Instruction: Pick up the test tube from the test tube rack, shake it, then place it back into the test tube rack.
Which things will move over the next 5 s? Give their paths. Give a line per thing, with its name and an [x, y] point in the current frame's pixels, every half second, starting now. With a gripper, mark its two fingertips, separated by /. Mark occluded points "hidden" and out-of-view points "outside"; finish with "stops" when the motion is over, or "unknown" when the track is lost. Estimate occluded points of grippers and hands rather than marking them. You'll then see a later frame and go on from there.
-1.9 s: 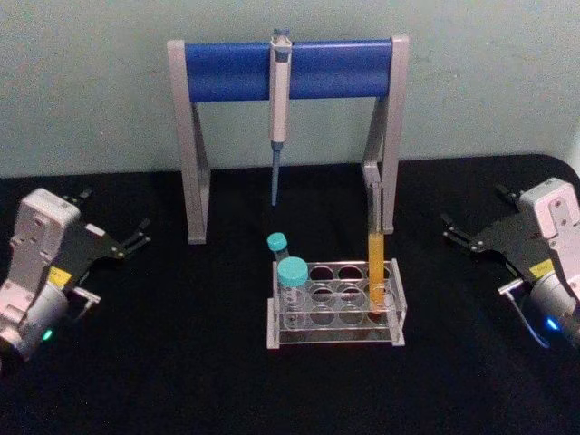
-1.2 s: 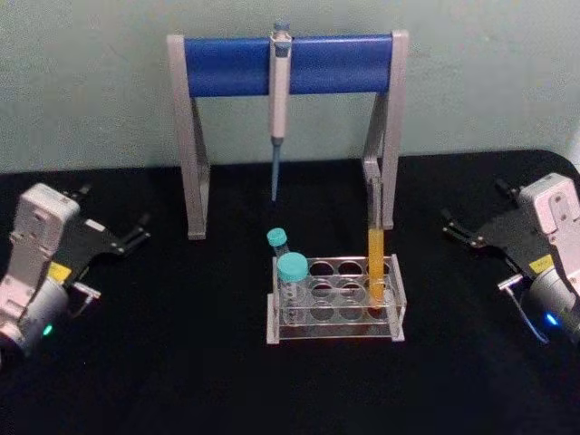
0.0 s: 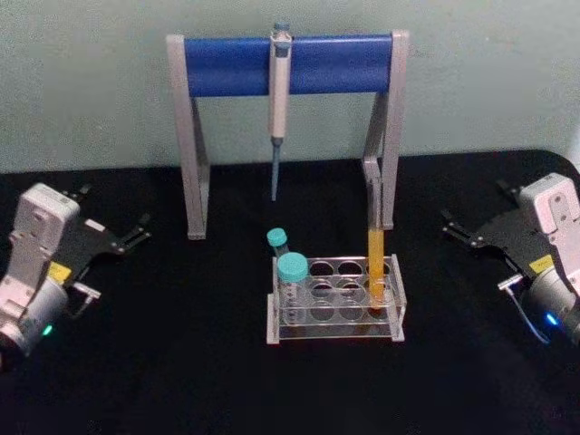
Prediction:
robot's right gripper: [451, 221]/[502, 192] [451, 221]/[502, 192] [449, 219]/[501, 190] [445, 219]/[498, 191] [440, 239]/[491, 213] [421, 263]/[469, 235] [393, 261]/[439, 236] [375, 253]/[421, 230] [364, 250]/[408, 228] [356, 246]/[400, 225] [351, 247]/[395, 225]

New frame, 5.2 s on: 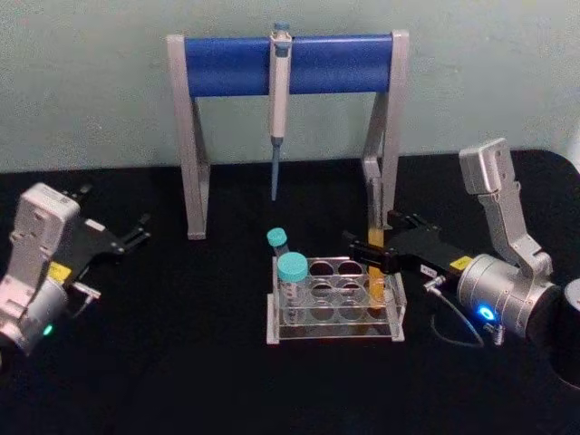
glass test tube with orange liquid: [375, 246] [375, 246] [375, 245] [374, 245] [373, 247] [376, 248] [380, 244] [382, 232] [382, 215] [379, 205] [372, 208]
robot's right gripper: [351, 247]/[394, 225] [353, 245]/[393, 225] [362, 240]/[384, 229] [369, 238]/[379, 232] [368, 238]/[379, 232] [369, 240]/[379, 234] [375, 236]/[385, 230] [377, 227]/[387, 220] [376, 210]/[387, 203] [378, 198]/[389, 191] [363, 209]/[374, 200]

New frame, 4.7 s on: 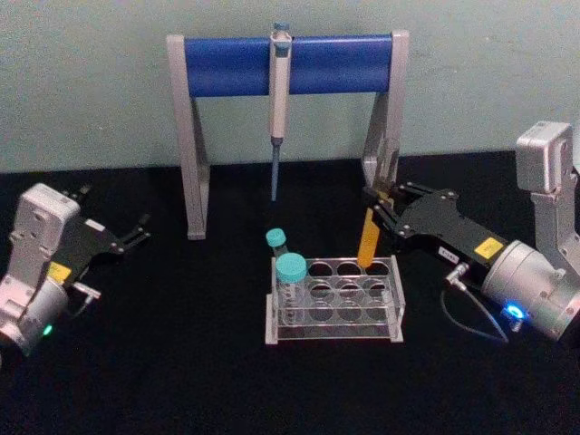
glass test tube with orange liquid: [378, 203] [369, 211] [369, 211] [368, 197] [367, 182] [380, 187] [372, 210] [347, 210] [356, 189] [385, 184] [380, 206]
robot's right gripper: [371, 201]/[382, 193] [362, 209]/[373, 201] [362, 209]/[373, 201] [349, 206]/[359, 197] [345, 182]/[355, 174] [380, 176]/[391, 169] [370, 204]/[381, 196] [334, 206]/[345, 197] [346, 182]/[356, 175] [385, 179]/[395, 172] [379, 206]/[390, 198]

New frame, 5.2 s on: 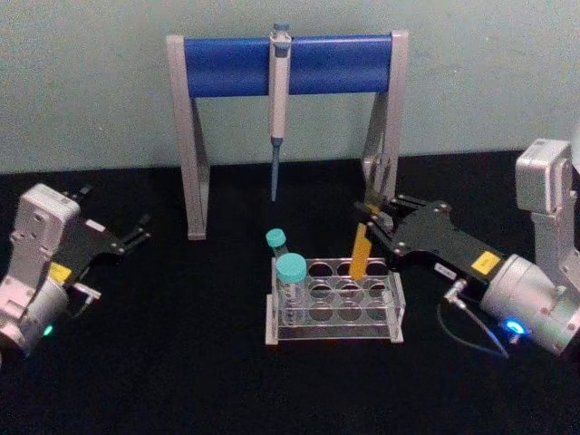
glass test tube with orange liquid: [370, 217] [351, 191] [367, 181] [374, 192] [366, 197] [365, 197] [364, 206] [366, 220] [366, 222] [364, 223] [362, 225]
robot's right gripper: [363, 214]/[373, 206] [329, 191]/[339, 183] [366, 173]/[376, 166] [371, 194]/[382, 186] [357, 194]/[368, 186] [358, 194]/[369, 185] [358, 202]/[369, 194] [360, 217]/[371, 209] [361, 218]/[371, 210] stops

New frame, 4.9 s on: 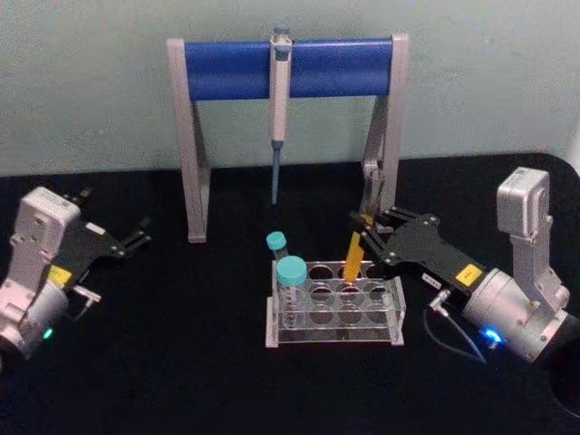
glass test tube with orange liquid: [362, 225] [362, 228] [360, 230] [360, 236] [358, 241] [356, 246] [355, 250] [356, 253] [356, 252] [344, 250] [344, 248]
robot's right gripper: [358, 221]/[368, 212] [356, 225]/[366, 216] [355, 229]/[364, 221] [355, 234]/[365, 226] [352, 240]/[362, 231] [351, 245]/[360, 237] [349, 251]/[358, 243] [349, 252]/[359, 244] [342, 258]/[363, 238] [335, 263]/[374, 228] [352, 241]/[396, 210]

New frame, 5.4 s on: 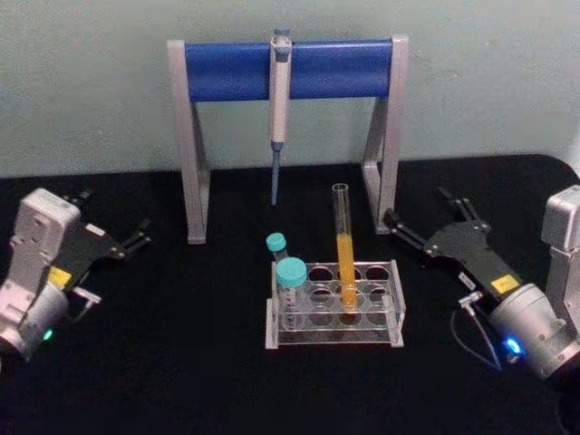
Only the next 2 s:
robot's right gripper: [391, 218]/[441, 197] [423, 223]/[475, 208] [425, 240]/[476, 225] stops

